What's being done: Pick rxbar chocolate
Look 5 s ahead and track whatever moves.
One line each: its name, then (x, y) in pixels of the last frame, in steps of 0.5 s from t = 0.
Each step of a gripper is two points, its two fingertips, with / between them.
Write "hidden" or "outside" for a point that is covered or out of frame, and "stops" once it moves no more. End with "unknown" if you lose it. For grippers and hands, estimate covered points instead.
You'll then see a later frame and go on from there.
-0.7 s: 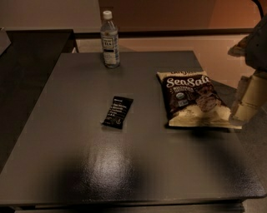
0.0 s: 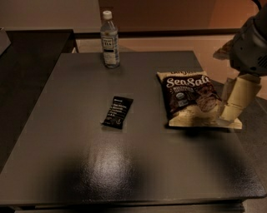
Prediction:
robot gripper: (221, 124)/(214, 56) (195, 124)/(189, 62) (172, 125)/(168, 67) (153, 127)/(151, 72) (141, 131)/(139, 78) (134, 135)/(133, 82) (128, 137)/(127, 86) (123, 137)/(122, 89) (119, 134)/(118, 93) (115, 130)/(115, 99) (113, 126)/(114, 102)

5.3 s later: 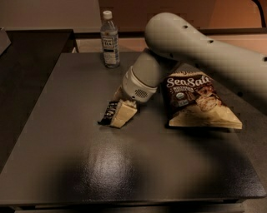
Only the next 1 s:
black rxbar chocolate bar: (114, 113) (113, 105) (111, 92)
robot gripper: (113, 124)/(114, 102) (112, 116)/(113, 93) (111, 104)/(110, 80)

